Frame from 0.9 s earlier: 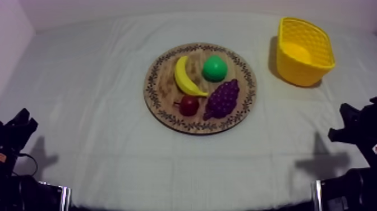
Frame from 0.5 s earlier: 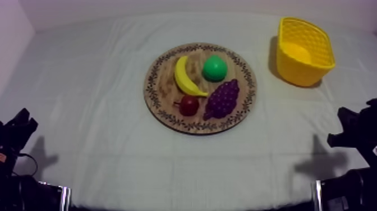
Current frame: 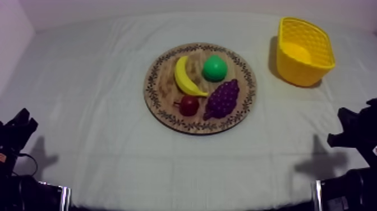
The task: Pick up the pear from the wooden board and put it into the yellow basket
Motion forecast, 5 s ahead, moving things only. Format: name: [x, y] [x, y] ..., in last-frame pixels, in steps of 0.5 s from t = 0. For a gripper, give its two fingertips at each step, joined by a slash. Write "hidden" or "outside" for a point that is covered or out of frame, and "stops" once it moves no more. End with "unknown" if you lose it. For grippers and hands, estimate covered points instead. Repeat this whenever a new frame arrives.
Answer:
green pear: [215, 68] [215, 68] [215, 68] [215, 68] [215, 68] [215, 68] [215, 68] [215, 68] [215, 68] [215, 68] [232, 49]
robot's right gripper: [342, 112]/[342, 112] [342, 112]/[342, 112] [349, 78]/[349, 78] [323, 13]/[323, 13] [251, 41]/[252, 41] [233, 54]/[237, 53] [213, 66]/[250, 50] [208, 57]/[242, 45] [199, 69]/[229, 58] [201, 72]/[224, 62] [210, 59]/[235, 49]

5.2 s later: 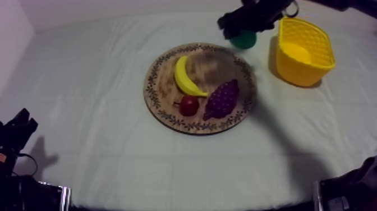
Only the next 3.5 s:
green pear: [243, 37] [302, 18] [303, 38] [304, 54] stops
robot's right gripper: [226, 40]/[252, 31] [286, 20]/[311, 18] [298, 42]/[321, 42] [298, 43]/[317, 43] [332, 40]/[333, 40] [356, 83]/[356, 83] [346, 114]/[346, 114] [348, 108]/[348, 108]

